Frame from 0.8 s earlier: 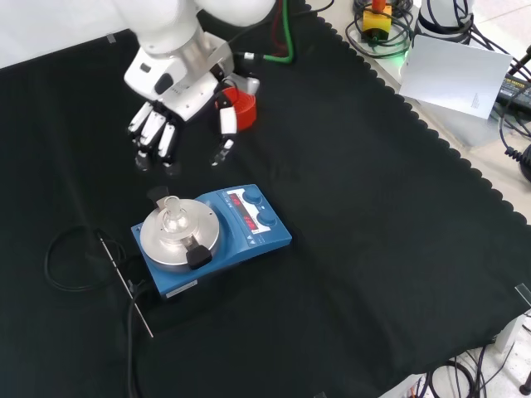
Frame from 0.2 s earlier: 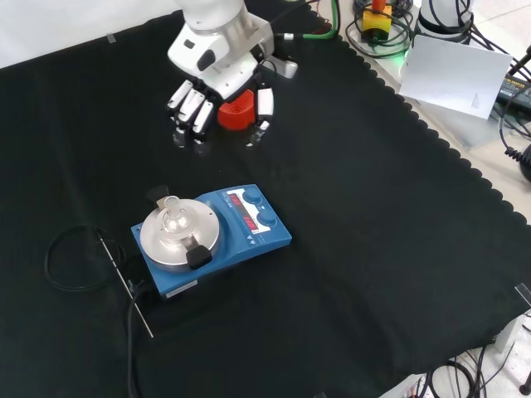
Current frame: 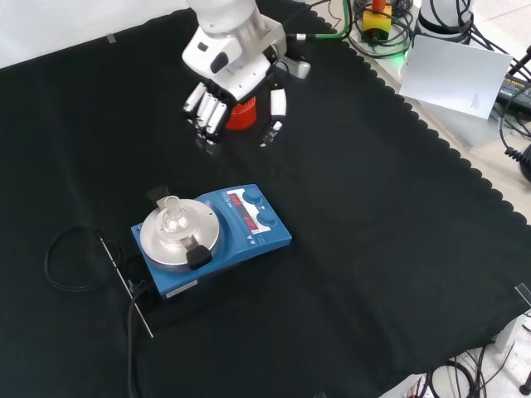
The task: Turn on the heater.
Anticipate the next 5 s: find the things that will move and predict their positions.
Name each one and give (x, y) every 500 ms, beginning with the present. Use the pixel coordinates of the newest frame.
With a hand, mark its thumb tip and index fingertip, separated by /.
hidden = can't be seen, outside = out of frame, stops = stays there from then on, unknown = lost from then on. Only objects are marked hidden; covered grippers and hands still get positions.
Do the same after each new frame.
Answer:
white and black robot hand: (262, 145)/(211, 153) (285, 155)/(232, 168) (291, 162)/(247, 182) (296, 170)/(260, 195) (300, 179)/(265, 206) (299, 180)/(265, 208) (298, 181)/(265, 210) (297, 182)/(264, 211) (299, 184)/(265, 213) (300, 185)/(267, 216) (300, 187)/(268, 217)

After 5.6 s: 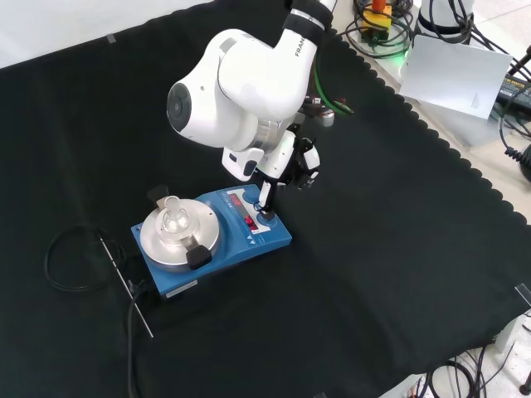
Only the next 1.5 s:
white and black robot hand: (300, 188)/(268, 218) (300, 188)/(269, 218) (298, 182)/(266, 211) (296, 175)/(263, 204)

